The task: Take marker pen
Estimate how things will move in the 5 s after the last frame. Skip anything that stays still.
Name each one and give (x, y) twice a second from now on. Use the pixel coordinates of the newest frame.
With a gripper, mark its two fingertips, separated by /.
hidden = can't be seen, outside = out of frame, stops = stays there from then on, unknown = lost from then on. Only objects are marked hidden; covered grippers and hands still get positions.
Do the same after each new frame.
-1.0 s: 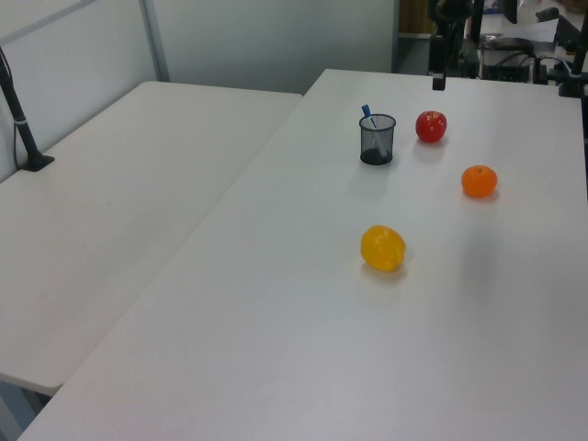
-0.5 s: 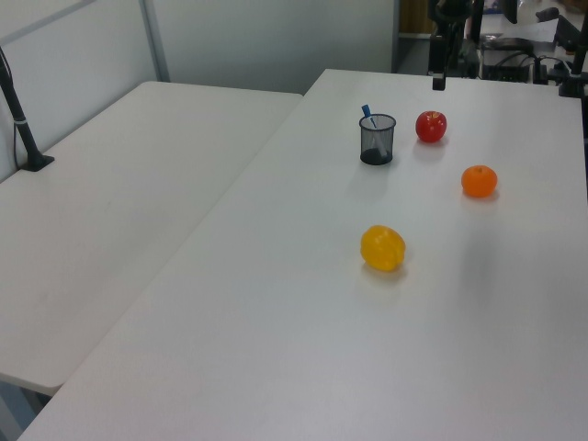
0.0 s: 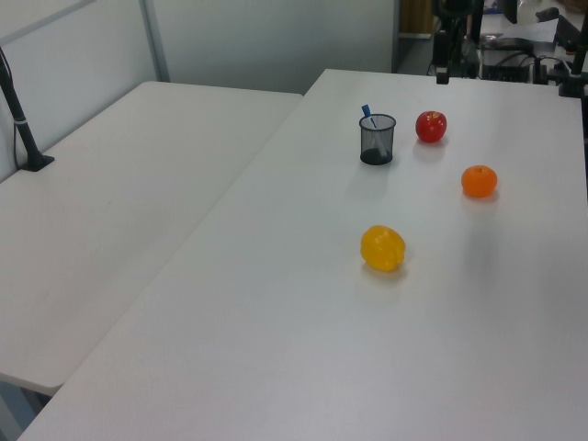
blue and white marker pen: (376, 131) (376, 131) (376, 131) (376, 131) (376, 131) (376, 131) (379, 131) (374, 124) (369, 93) (376, 85) (405, 126)
gripper: (454, 64)/(442, 84) (443, 52)/(428, 69) (409, 65)/(391, 81) (387, 86)/(369, 102) (380, 102)/(364, 115) (371, 107)/(362, 113) (367, 110)/(362, 113) (362, 104)/(358, 106) (360, 62)/(355, 64) (359, 58)/(355, 60) (384, 108)/(381, 111)

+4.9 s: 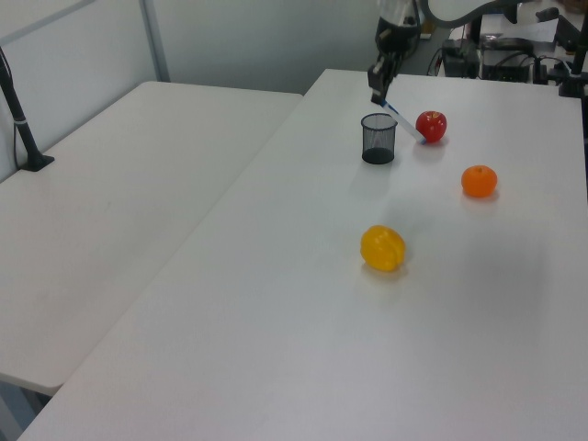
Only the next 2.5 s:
blue and white marker pen: (401, 121) (421, 150) (424, 180) (417, 203) (409, 226) (407, 231)
gripper: (379, 100)/(376, 103) (396, 134)/(393, 138) (396, 165)/(394, 169) (388, 190)/(385, 194) (388, 186)/(383, 195) (388, 166)/(375, 187)

